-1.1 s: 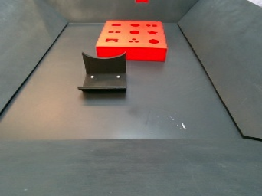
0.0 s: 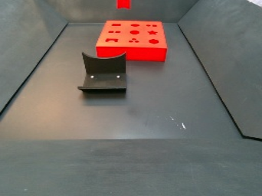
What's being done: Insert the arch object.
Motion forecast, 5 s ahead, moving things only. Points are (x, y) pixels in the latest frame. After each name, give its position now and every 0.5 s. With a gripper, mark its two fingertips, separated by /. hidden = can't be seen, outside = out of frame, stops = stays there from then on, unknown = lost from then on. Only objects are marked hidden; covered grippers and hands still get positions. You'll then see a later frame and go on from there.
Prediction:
red arch peg: (124, 4) (113, 9) (103, 13) (98, 15) (96, 15) (94, 15) (98, 17) (102, 19) stops

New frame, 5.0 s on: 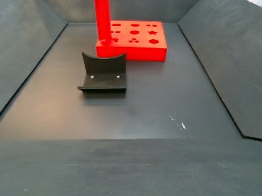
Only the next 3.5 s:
red arch peg: (103, 20) (107, 20) (110, 20) stops
robot gripper: outside outside outside outside (101, 1)/(117, 1) (102, 3)/(117, 2) (102, 5)/(118, 4) (102, 6)/(118, 6)

